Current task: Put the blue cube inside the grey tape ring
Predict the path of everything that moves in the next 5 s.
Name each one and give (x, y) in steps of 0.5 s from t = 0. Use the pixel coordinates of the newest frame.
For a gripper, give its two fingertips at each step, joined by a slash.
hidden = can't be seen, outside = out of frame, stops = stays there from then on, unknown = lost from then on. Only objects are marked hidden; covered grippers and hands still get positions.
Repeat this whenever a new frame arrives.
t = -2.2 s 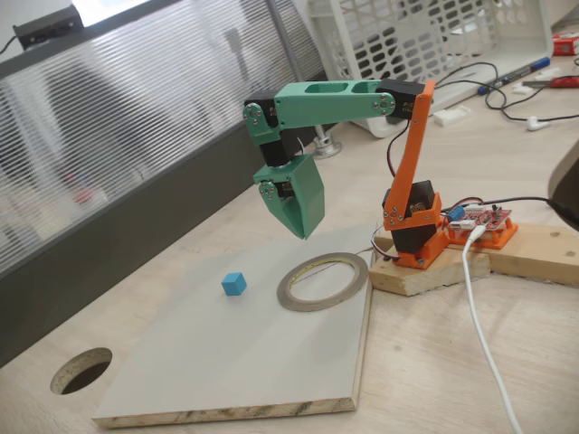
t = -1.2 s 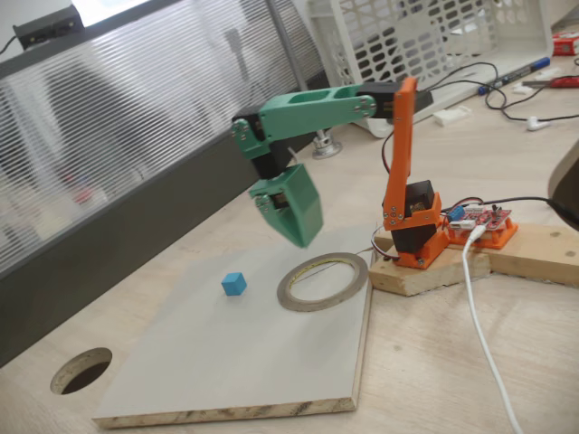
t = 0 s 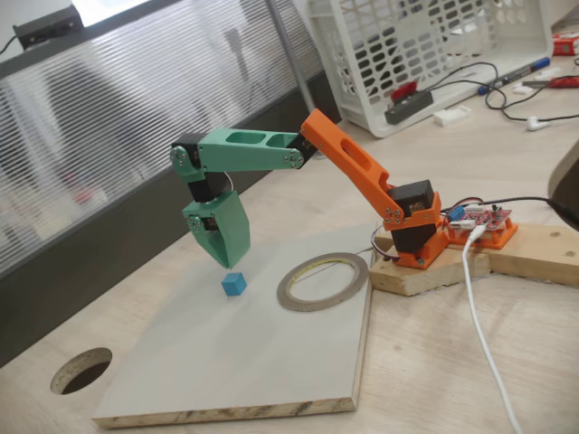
blue cube: (233, 284) (233, 284) (233, 284) (233, 284) (233, 284) (233, 284) (233, 284) (231, 284) (232, 283) (235, 282) (227, 265)
gripper: (241, 277)/(242, 276) (238, 283)/(239, 282) (237, 281)/(266, 252) (236, 270)/(281, 223) (254, 295)/(294, 241) (255, 295)/(295, 241) (255, 295)/(294, 242) (245, 306)/(266, 282) (241, 300)/(250, 291) (241, 300)/(250, 291) (226, 282)/(236, 274)

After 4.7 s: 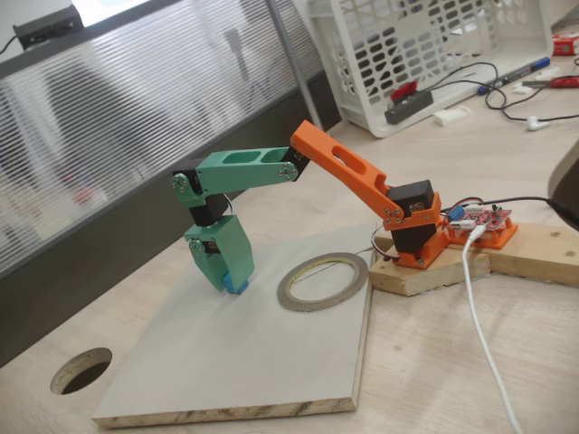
blue cube: (235, 282) (221, 254) (259, 248) (317, 259) (327, 270) (327, 271) (321, 265) stops
gripper: (241, 300)/(250, 291) (224, 275)/(234, 267) (265, 266)/(273, 257) (330, 271)/(337, 261) (336, 289)/(343, 279) (335, 289)/(342, 279) (323, 281)/(330, 272) (324, 280)/(344, 256) (331, 268)/(361, 230) (335, 229)/(361, 195) (338, 230)/(361, 199)

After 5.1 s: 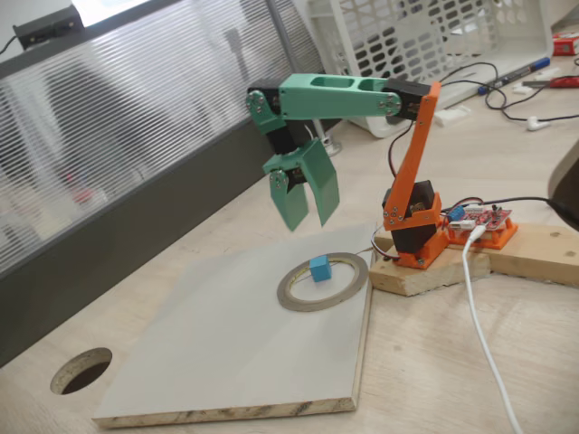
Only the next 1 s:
gripper: (338, 231)/(357, 207) (335, 224)/(337, 222) (335, 224)/(337, 222)

